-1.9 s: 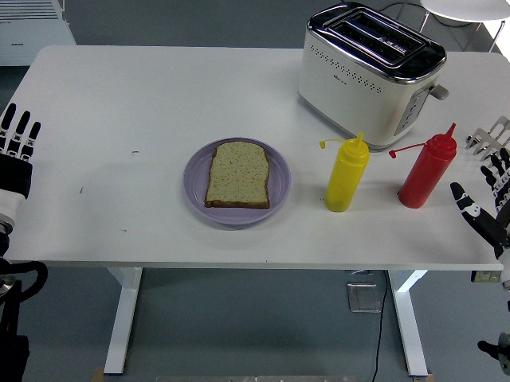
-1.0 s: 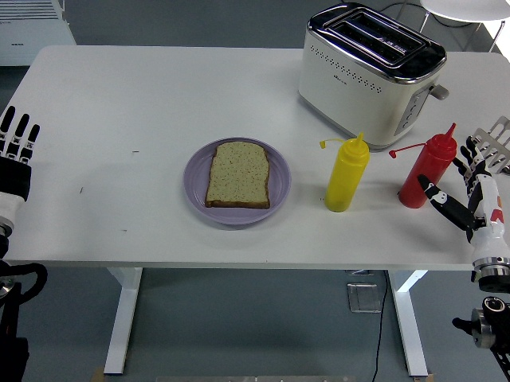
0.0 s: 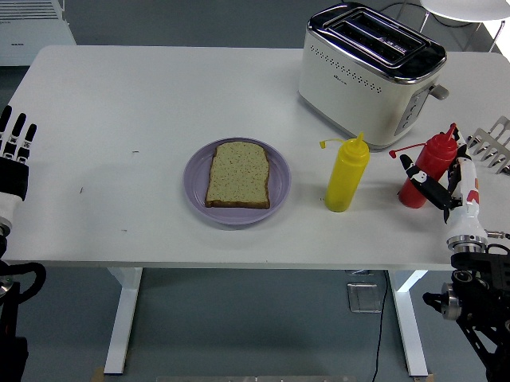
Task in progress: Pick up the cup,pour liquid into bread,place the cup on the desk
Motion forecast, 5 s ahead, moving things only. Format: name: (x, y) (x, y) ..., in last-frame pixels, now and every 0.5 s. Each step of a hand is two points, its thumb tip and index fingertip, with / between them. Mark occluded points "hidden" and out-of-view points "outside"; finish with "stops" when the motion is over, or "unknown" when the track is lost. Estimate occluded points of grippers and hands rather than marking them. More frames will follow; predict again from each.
red squeeze bottle: (428, 169) (429, 169) (431, 169) (437, 166) (442, 154) (441, 119) (427, 75) (374, 45) (326, 58) (322, 59) (334, 43)
right robot hand: (403, 157)/(453, 128) (408, 154)/(445, 129) (411, 152)/(431, 137) (420, 150)/(428, 140) (424, 140)/(432, 127) (418, 106)/(426, 92) (404, 82)/(426, 46) (362, 67)/(366, 18) (320, 81)/(303, 38) (314, 81)/(295, 40) (325, 67)/(307, 23)

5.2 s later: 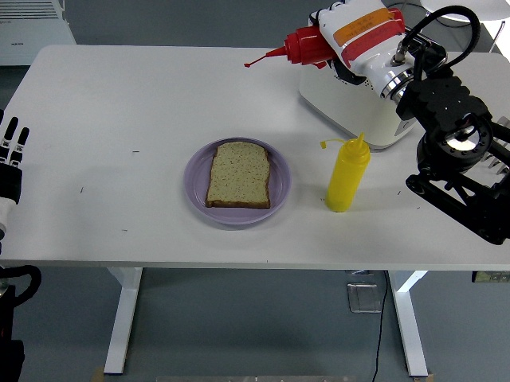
red squeeze bottle: (339, 39) (318, 73) (351, 19) (402, 16) (460, 63) (484, 107) (468, 132) (443, 149) (431, 159) (426, 164) (426, 166)
right robot hand: (330, 62)/(312, 17) (311, 95)/(290, 57) (335, 45)/(332, 0) (373, 22)/(377, 0) (441, 43)/(449, 30) (473, 86)/(481, 73) (456, 114)/(463, 101) (426, 134)/(432, 122) (414, 145)/(420, 133) (409, 149)/(414, 138) (409, 150)/(412, 140)

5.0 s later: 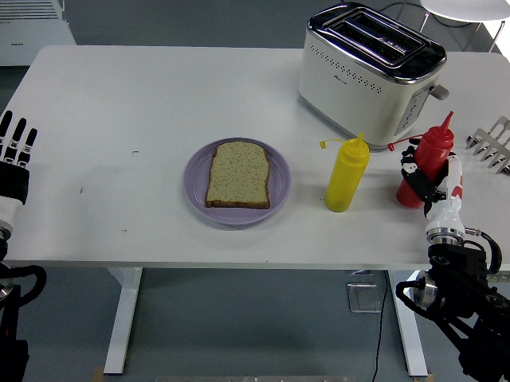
right robot hand: (409, 150)/(412, 140) (406, 153)/(410, 143) (401, 158)/(406, 147) (406, 163)/(416, 150) (405, 165)/(428, 146) (407, 166)/(444, 137) (408, 169)/(452, 137) (421, 175)/(467, 140) (437, 180)/(487, 144) outside outside

